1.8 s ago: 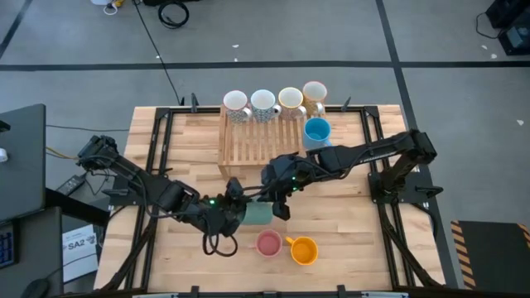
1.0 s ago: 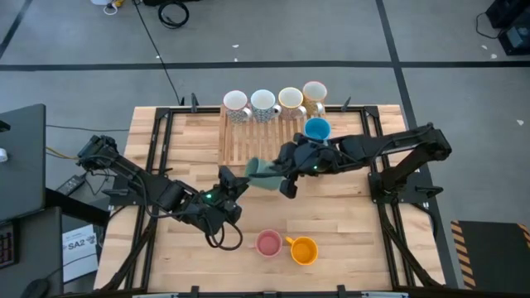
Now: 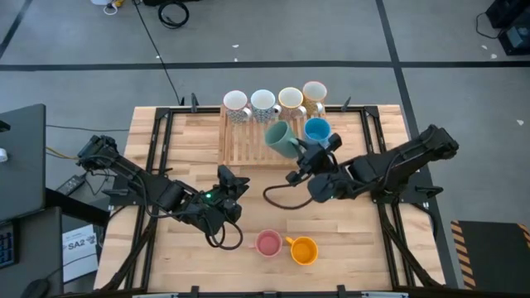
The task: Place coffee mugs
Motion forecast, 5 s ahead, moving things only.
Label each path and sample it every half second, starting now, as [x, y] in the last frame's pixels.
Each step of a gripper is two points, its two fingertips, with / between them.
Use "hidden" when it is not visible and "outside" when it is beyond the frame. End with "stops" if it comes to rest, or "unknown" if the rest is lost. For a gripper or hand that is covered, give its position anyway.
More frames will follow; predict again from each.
robot's left gripper: [249, 178]/[249, 185] [249, 178]/[249, 185] [249, 178]/[249, 185] [249, 178]/[249, 185] [250, 177]/[250, 185] [250, 176]/[250, 184] [258, 153]/[259, 161] [267, 147]/[267, 156] [269, 151]/[268, 157] [269, 153]/[268, 155] [267, 151]/[266, 153]
robot's right gripper: [293, 141]/[297, 139] [286, 140]/[289, 138] [275, 133]/[277, 129] [305, 131]/[307, 128] [296, 142]/[298, 139] [293, 141]/[295, 139] stops

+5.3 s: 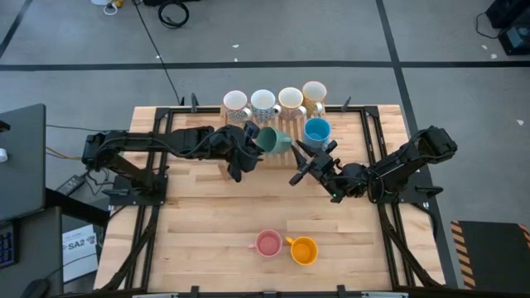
robot's left gripper: [264, 151]/[264, 152] [263, 152]/[262, 153] [263, 152]/[262, 154] [261, 153]/[261, 155] [262, 154]/[261, 156] [262, 154]/[261, 156] [261, 155]/[261, 157] [261, 152]/[260, 153] [260, 143]/[259, 145] [259, 134]/[258, 139] [258, 130]/[257, 140]
robot's right gripper: [291, 144]/[295, 140] [290, 150]/[298, 143] [289, 154]/[296, 143] [286, 152]/[290, 141] [283, 152]/[285, 141] [284, 149]/[286, 137] [281, 158]/[281, 148] [281, 154]/[281, 150] [281, 149]/[282, 146] stops

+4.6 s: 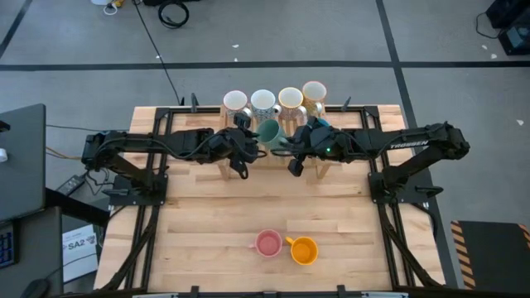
robot's right gripper: [280, 146]/[281, 142] [282, 147]/[284, 144] [289, 147]/[291, 145] [287, 150]/[290, 148] [288, 151]/[290, 148] [288, 151]/[291, 148] [288, 148]/[291, 144] stops

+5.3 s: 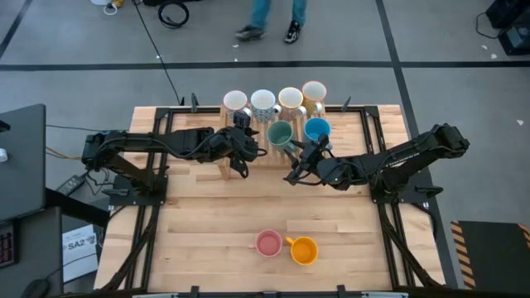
robot's left gripper: [259, 131]/[258, 142] [259, 131]/[258, 142] [259, 131]/[258, 142] [259, 131]/[258, 142] [262, 141]/[261, 152] [259, 183]/[256, 193] [246, 217]/[243, 227] [241, 233]/[238, 243] [242, 237]/[240, 249] [246, 243]/[244, 254] [253, 240]/[252, 250]
robot's right gripper: [284, 149]/[291, 141] [284, 148]/[290, 140] [285, 146]/[292, 137] [283, 148]/[290, 139] [284, 171]/[289, 160] [289, 193]/[293, 181] [287, 206]/[288, 193] [287, 206]/[288, 193] [287, 214]/[287, 200] stops

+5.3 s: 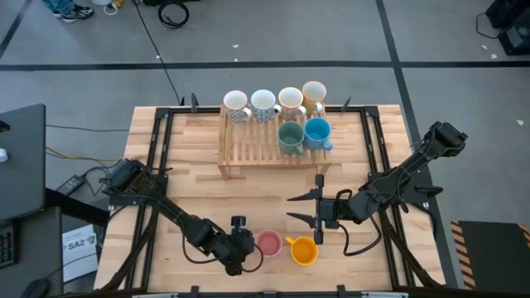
pink mug: [268, 243] [268, 244] [270, 247] [268, 243] [258, 204] [257, 153] [255, 134] [260, 135] stops
robot's left gripper: [254, 240]/[253, 251] [254, 243]/[254, 247] [256, 246]/[256, 249] [253, 243]/[254, 246] [242, 211]/[243, 214] [243, 165]/[245, 168] [243, 148]/[246, 150] [249, 149]/[252, 151] [250, 149]/[253, 151] stops

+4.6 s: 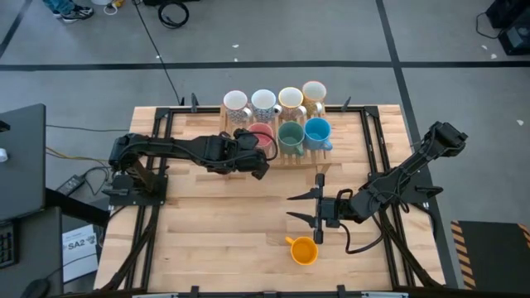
robot's left gripper: [249, 148]/[254, 152] [248, 147]/[255, 154] [248, 146]/[256, 152] [251, 147]/[259, 154] [237, 148]/[244, 155] [228, 146]/[237, 152] [251, 149]/[258, 155] [247, 150]/[255, 156] [250, 154]/[257, 160] [259, 150]/[267, 155] [263, 148]/[271, 153]

